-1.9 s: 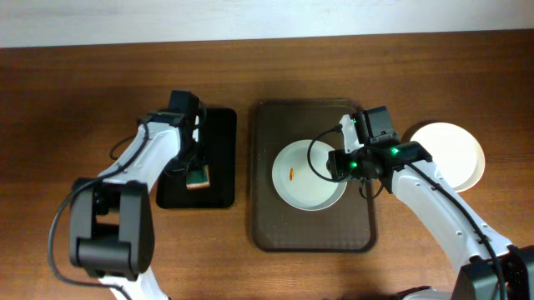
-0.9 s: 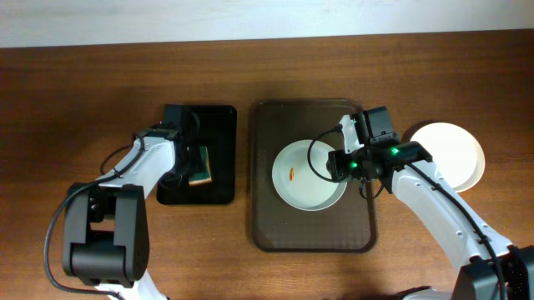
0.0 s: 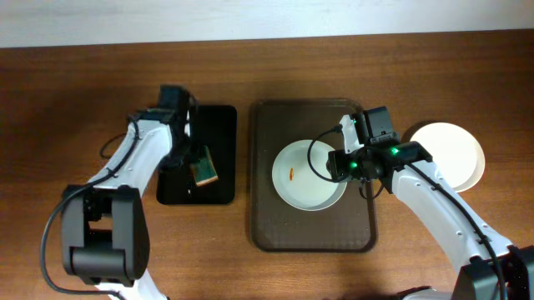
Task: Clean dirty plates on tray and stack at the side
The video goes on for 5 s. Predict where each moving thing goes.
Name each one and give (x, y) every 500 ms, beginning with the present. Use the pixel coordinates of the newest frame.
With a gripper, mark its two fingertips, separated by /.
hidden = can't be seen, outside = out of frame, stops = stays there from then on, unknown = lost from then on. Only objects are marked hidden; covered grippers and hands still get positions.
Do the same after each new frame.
green and orange sponge: (202, 167) (204, 171) (202, 173) (199, 168) (199, 170) (199, 172) (209, 154) (263, 149) (291, 160) (286, 167) (249, 148)
robot's left gripper: (190, 165)/(193, 164) (202, 166)/(202, 166) (187, 168)/(208, 163) (186, 157)/(206, 157) (200, 163)/(200, 163) (194, 160)/(212, 160) (202, 163)/(202, 163) (266, 135)/(266, 135) (308, 173)/(308, 173) (283, 163)/(283, 163) (249, 135)/(249, 135)
robot's right gripper: (327, 167)/(346, 163) (327, 167)/(346, 163) (327, 166)/(346, 163) (327, 167)/(346, 163) (327, 166)/(346, 163) (327, 166)/(346, 163) (328, 166)/(348, 164) (341, 178)/(345, 178) (340, 177)/(343, 177) (339, 180)/(341, 180) (341, 181)/(341, 182)

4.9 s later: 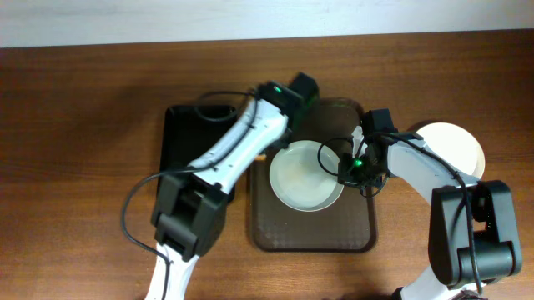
green and orange sponge: (264, 148) (188, 148) (186, 155) (185, 160) hidden (185, 160) stops
pale white plate: (306, 176) (307, 177) (309, 169) (295, 148) (211, 143) (202, 128) (204, 115) (210, 118) (310, 110) (413, 130) (447, 152)
robot's left gripper: (263, 144)/(263, 144) (188, 141)/(188, 141) (133, 148)/(174, 136) (119, 148)/(163, 135) stops
robot's right gripper: (341, 181)/(341, 181) (341, 182)/(342, 182) (341, 179)/(342, 179) (341, 146)/(341, 146) (236, 131)/(237, 130) (233, 108)/(233, 107) (233, 92)/(233, 91) (231, 91)/(231, 91) (327, 104)/(327, 104) (462, 165)/(462, 165) (465, 160)/(476, 181)

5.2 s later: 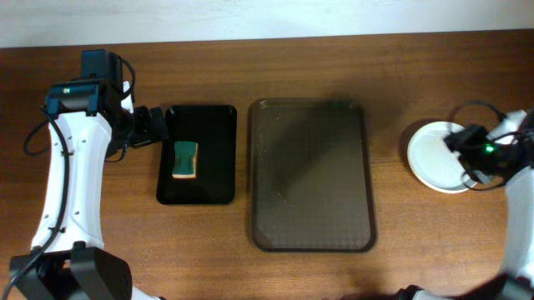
robot's left gripper: (119, 148)/(163, 135) (119, 148)/(163, 135) (120, 148)/(163, 135) (119, 148)/(163, 135) (119, 148)/(163, 135) (120, 148)/(163, 135) (83, 121)/(138, 105) (101, 177)/(150, 169) (123, 193)/(166, 186) (127, 198)/(169, 189) (127, 198)/(169, 189)
robot's right gripper: (444, 137)/(458, 155) (328, 149)/(363, 143) (363, 166)/(408, 153) (378, 190)/(425, 183) (371, 186)/(416, 180) stops

